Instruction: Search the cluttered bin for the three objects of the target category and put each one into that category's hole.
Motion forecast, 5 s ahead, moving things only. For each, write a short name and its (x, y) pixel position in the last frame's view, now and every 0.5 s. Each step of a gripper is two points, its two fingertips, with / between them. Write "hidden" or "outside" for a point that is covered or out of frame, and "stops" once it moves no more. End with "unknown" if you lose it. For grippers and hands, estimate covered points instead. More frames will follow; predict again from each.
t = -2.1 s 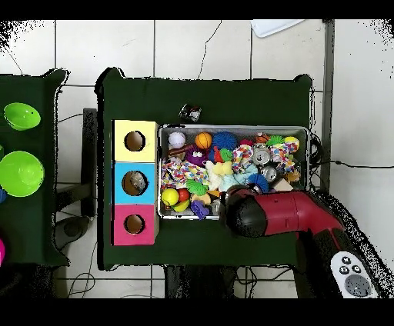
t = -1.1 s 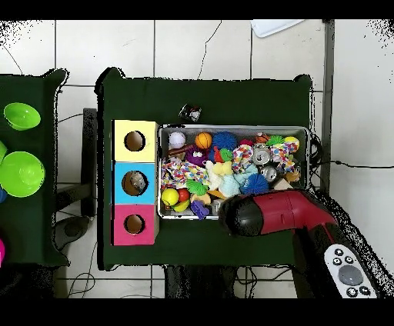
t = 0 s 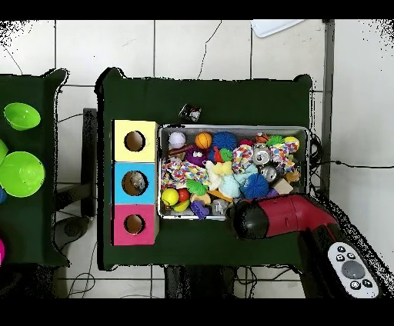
gripper: (240, 209)/(250, 204) (240, 209)/(251, 204) (239, 209)/(250, 204) (235, 211)/(246, 206) (232, 210)/(243, 205) (230, 205)/(241, 200) (232, 199)/(242, 194) (235, 198)/(244, 193) (242, 193)/(242, 193) (243, 193)/(243, 193) (248, 197)/(248, 197)

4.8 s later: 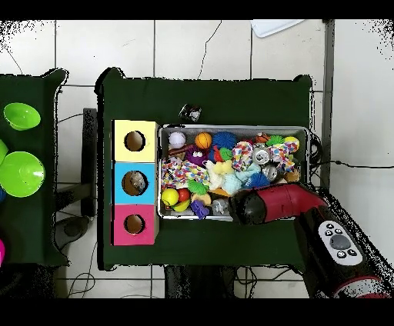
gripper: (246, 196)/(246, 196) (253, 208)/(253, 208) (257, 215)/(257, 215) (253, 218)/(264, 214) (260, 219)/(272, 216) (263, 218)/(275, 217) (264, 219)/(276, 220) (264, 219)/(276, 222) (264, 220)/(276, 222) (262, 222)/(274, 225) (259, 221)/(270, 225)

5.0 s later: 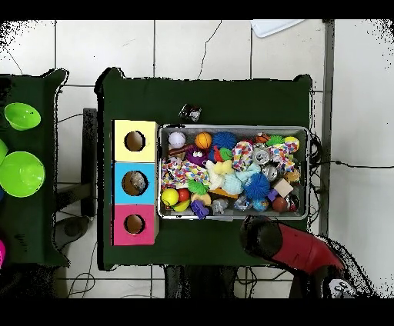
pink plastic bowl: (0, 252) (0, 252) (0, 252) (0, 264) (49, 263) hidden (148, 263) stops
gripper: (259, 221)/(270, 225) (258, 216)/(270, 220) (257, 213)/(269, 217) (252, 212)/(264, 216) (248, 212)/(260, 217) (247, 214)/(258, 218) (249, 213)/(260, 218) (249, 213)/(260, 218) (249, 213)/(260, 217) stops

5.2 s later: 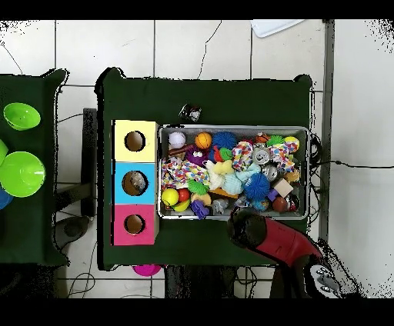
gripper: (245, 213)/(256, 217) (243, 212)/(254, 216) (243, 212)/(254, 216) (234, 210)/(246, 214) (229, 212)/(240, 215) (234, 208)/(245, 212) (242, 202)/(253, 206) (245, 204)/(256, 208) stops

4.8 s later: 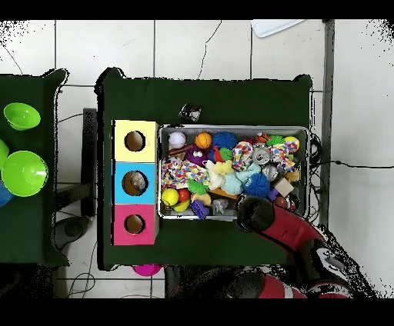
crushed silver can: hidden hidden hidden (242, 203) (239, 204) (237, 206) (235, 208) (232, 210) (228, 211) (219, 210) (205, 210)
gripper: (247, 203)/(257, 208) (248, 204)/(256, 207) (248, 204)/(256, 207) (244, 205)/(252, 208) (242, 206)/(250, 210) (241, 208)/(248, 211) (239, 210)/(247, 213) (236, 214)/(245, 217) (233, 214)/(241, 217) (224, 213)/(232, 216) (210, 213)/(219, 216)

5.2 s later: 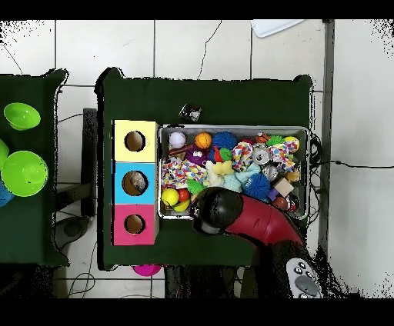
gripper: (205, 212)/(214, 214) (188, 209)/(197, 211) (169, 215)/(178, 217) (158, 218)/(167, 221) (149, 219)/(158, 222) (146, 219)/(155, 222) (144, 218)/(153, 221) (144, 216)/(153, 219) (140, 211)/(149, 214) (134, 206)/(143, 209) (132, 203)/(141, 206)

